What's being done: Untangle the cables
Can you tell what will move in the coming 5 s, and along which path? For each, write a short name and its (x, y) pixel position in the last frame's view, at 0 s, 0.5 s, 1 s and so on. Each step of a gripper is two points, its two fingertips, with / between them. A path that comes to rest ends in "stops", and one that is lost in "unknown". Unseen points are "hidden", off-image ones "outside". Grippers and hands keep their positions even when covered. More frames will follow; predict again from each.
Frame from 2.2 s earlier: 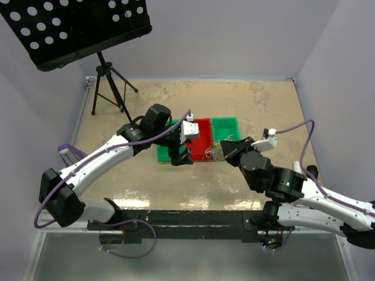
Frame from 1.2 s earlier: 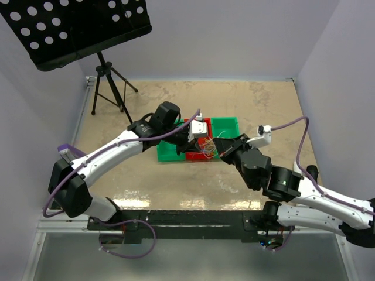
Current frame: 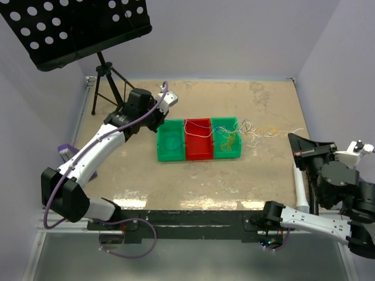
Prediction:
blue cable: (212, 126) (194, 137) (188, 133) (183, 130) (182, 125) (182, 131) (182, 160) (177, 163) (179, 164) (176, 167) (176, 170)
long yellow cable: (264, 132) (285, 128) (297, 126) (308, 124) (305, 130) (224, 147) (207, 152) (190, 158) (190, 157) (205, 143) (230, 135)
long white cable: (216, 130) (208, 129) (211, 128) (213, 126) (214, 126) (190, 134) (186, 155) (181, 158) (182, 157) (183, 160) (185, 163)
small white and yellow cable tangle: (255, 133) (278, 131) (299, 131) (320, 130) (314, 133) (224, 151) (205, 166) (197, 195) stops
robot's left gripper: (163, 121)/(163, 121) (148, 125)/(148, 125) (149, 115)/(149, 115) (138, 125)/(138, 125) (143, 109)/(143, 109) (152, 102)/(152, 102) (165, 136)/(165, 136) (168, 141)/(168, 141) (167, 141)/(167, 141) (161, 144)/(161, 144) (153, 153)/(153, 153)
robot's right gripper: (289, 133)/(289, 133) (323, 126)/(323, 126) (339, 124)/(339, 124) (369, 120)/(369, 120) (353, 118)/(353, 118) (238, 142)/(238, 142) (205, 137)/(208, 137) (177, 149)/(184, 144) (188, 145)/(188, 145) (224, 118)/(224, 118) (267, 99)/(267, 99)

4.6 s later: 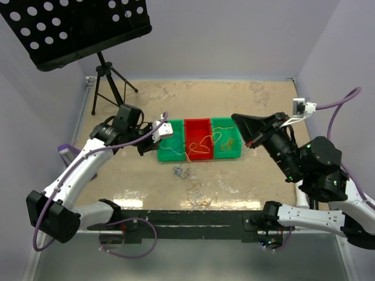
blue cable: (176, 168) (176, 171) (177, 173) (182, 174) (178, 174) (172, 172) (170, 173) (165, 172) (165, 170) stops
long yellow cable: (208, 140) (235, 134) (256, 130) (281, 131) (282, 134) (284, 138) (284, 136) (282, 133) (284, 134) stops
long white cable: (183, 161) (185, 163) (187, 164) (189, 167) (187, 168) (185, 167) (184, 166) (183, 164) (185, 161) stops
small white and yellow cable tangle: (198, 196) (198, 196) (198, 196) (199, 197) (199, 197) (199, 197) (198, 196) (198, 187) (197, 178) (197, 171) (199, 173)
robot's left gripper: (159, 148)/(159, 148) (152, 155)/(152, 155) (148, 157)/(148, 157) (137, 168)/(137, 168) (126, 171)/(126, 171) (122, 170)/(122, 170) (115, 167)/(115, 167) (110, 167)/(110, 167) (107, 166)/(107, 166) stops
robot's right gripper: (231, 114)/(231, 114) (284, 95)/(284, 95) (321, 89)/(321, 89) outside outside outside outside outside outside outside outside

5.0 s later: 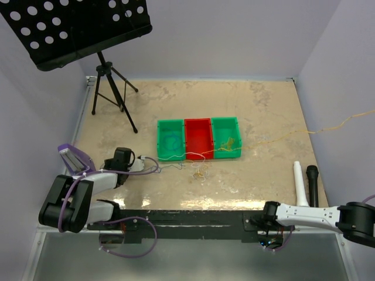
blue cable: (164, 168) (163, 169) (161, 169) (159, 170) (151, 172) stops
long yellow cable: (284, 137) (284, 146) (282, 131) (270, 110) (267, 106) (240, 103) (245, 100) (231, 114) (216, 125) (204, 124) (188, 130)
long white cable: (185, 160) (184, 163) (183, 167) (179, 176) (180, 176) (180, 177) (180, 177) (183, 171) (186, 163) (187, 150) (188, 149)
robot's left gripper: (107, 165)/(107, 165) (107, 164)/(107, 164) (114, 170)/(114, 170) (118, 147)/(123, 167) (140, 129)/(146, 151) (194, 138)/(192, 159) (214, 155)/(206, 174) (215, 166)/(215, 166) (214, 144)/(214, 144) (211, 125)/(211, 125) (213, 122)/(213, 122)
robot's right gripper: outside outside outside (349, 38)/(349, 38) (328, 41)/(328, 41) (277, 48)/(277, 48) (285, 44)/(285, 44) (284, 55)/(284, 55) (219, 120)/(219, 120) (209, 126)/(225, 130) (198, 153)/(214, 151)

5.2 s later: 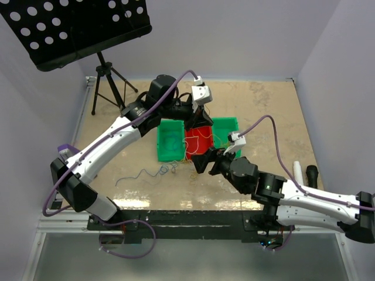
long yellow cable: (206, 132) (185, 130) (191, 130) (197, 124) (203, 127) (209, 126) (218, 127) (226, 122) (226, 123) (227, 130) (229, 135)
long white cable: (189, 150) (189, 151) (187, 159) (182, 172) (178, 187) (186, 194) (191, 198) stops
robot's left gripper: (213, 123)/(213, 123) (215, 124)/(215, 124) (215, 122)/(215, 122) (217, 104)/(217, 104) (230, 100)/(230, 100) (242, 105)/(242, 105) (248, 112)/(248, 112) (253, 103)/(253, 103) (252, 104)/(252, 104) (248, 117)/(248, 117) (236, 127)/(237, 130)
robot's right gripper: (192, 156)/(208, 153) (181, 148)/(198, 146) (182, 149)/(186, 149) (187, 171)/(187, 171) (184, 187)/(185, 187) (195, 177)/(205, 178) (226, 159)/(232, 163) (251, 151)/(255, 157) (258, 148)/(261, 155) (263, 143)/(266, 151) (257, 145)/(261, 153)

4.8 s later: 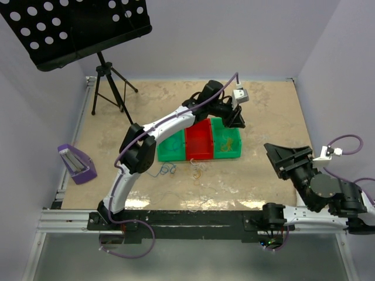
robot's left gripper: (244, 123)/(245, 126) (226, 126)/(227, 128) (204, 109)/(208, 115) (193, 113)/(198, 120) (191, 113)/(196, 120) (190, 113)/(195, 120) (189, 116)/(194, 123) (188, 117)/(193, 124) (186, 116)/(191, 123) (181, 117)/(186, 125) (172, 134)/(175, 143)
robot's right gripper: (264, 143)/(267, 151) (242, 145)/(252, 155) (237, 110)/(252, 121) (242, 114)/(257, 125) (247, 117)/(259, 127) (251, 118)/(253, 120) (252, 113)/(252, 113) (239, 121)/(239, 121) (231, 138)/(231, 138) (223, 131)/(233, 134) (207, 150)/(219, 152)

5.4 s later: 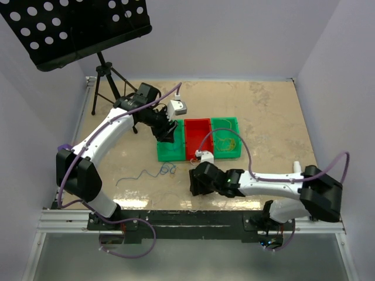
long white cable: (191, 198) (190, 197) (189, 170) (206, 125) (212, 116) (211, 111) (209, 91) (203, 120) (203, 129) (201, 135) (198, 140)
robot's right gripper: (191, 189)/(202, 186) (195, 189)/(195, 189) (185, 155)/(185, 155) (213, 74)/(213, 74) (216, 60)/(216, 60) (212, 47)/(212, 47) (218, 38)/(218, 38) (207, 64)/(207, 64) (205, 90)/(205, 90) (204, 115)/(204, 115) (195, 129)/(195, 129)

